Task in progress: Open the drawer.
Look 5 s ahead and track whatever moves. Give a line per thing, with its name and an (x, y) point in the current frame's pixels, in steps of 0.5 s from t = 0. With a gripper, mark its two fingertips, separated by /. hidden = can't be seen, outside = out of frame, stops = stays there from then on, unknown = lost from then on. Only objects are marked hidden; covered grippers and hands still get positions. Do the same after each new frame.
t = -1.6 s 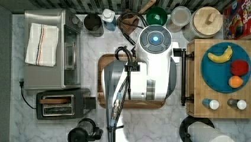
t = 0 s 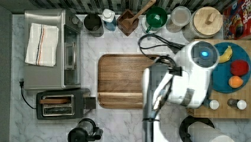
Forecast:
wooden drawer with black handle: (215, 78) (215, 78) (215, 78) (215, 78) (215, 78) (215, 78) (215, 78) (215, 78) (215, 78) (205, 78) (189, 77)
gripper: (183, 73)/(164, 68) (199, 75)/(181, 69) (194, 72)/(176, 67) (188, 71)/(170, 69) (193, 75)/(176, 73) (193, 76)/(176, 74) (190, 78)/(173, 76) (188, 81)/(172, 79) (187, 80)/(172, 77) (185, 81)/(169, 76) (159, 78)/(144, 75)

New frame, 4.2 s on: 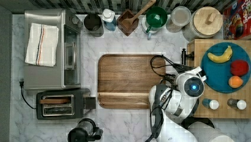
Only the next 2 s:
wooden drawer with black handle: (215, 78) (199, 77) (184, 77) (175, 77) (175, 77)
bag of potato chips: hidden hidden (183, 68) (173, 68) (173, 68)
small pale wooden block: hidden hidden (180, 88) (169, 88) (169, 88)
gripper: (187, 80)/(172, 76) (177, 80)/(162, 76) (148, 77)/(132, 76) (145, 77)/(130, 76) (146, 78)/(130, 76)

